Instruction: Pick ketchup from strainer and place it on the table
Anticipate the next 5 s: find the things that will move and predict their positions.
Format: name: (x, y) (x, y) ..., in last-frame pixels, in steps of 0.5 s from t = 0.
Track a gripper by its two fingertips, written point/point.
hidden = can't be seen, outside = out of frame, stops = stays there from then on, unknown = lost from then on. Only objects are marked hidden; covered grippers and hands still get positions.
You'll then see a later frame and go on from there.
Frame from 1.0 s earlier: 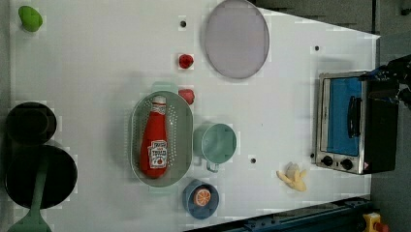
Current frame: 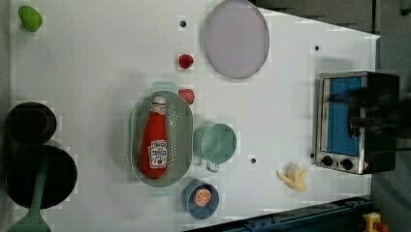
red ketchup bottle: (154, 140) (154, 140) (154, 140) (154, 140) (154, 140) (156, 137) (166, 138) (191, 118) (241, 86) (300, 62) (314, 76)
black two-finger gripper: (328, 98)/(350, 122) (249, 128)/(264, 147) (171, 158)/(179, 172) (153, 152)/(162, 156) (145, 161)/(161, 163) (145, 159)/(158, 160) (154, 160)/(164, 161) (175, 137)/(188, 141) (224, 102)/(243, 113) (282, 72)/(303, 88) (301, 83)/(318, 98)

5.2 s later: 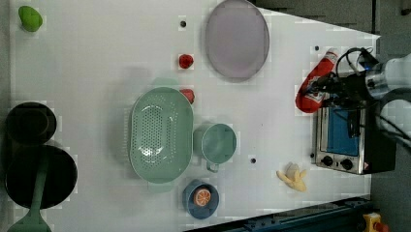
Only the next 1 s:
red ketchup bottle: (316, 84) (287, 100) (274, 112)
black two-finger gripper: (306, 90)/(321, 103) (279, 107)/(292, 118) (277, 105)/(294, 117)

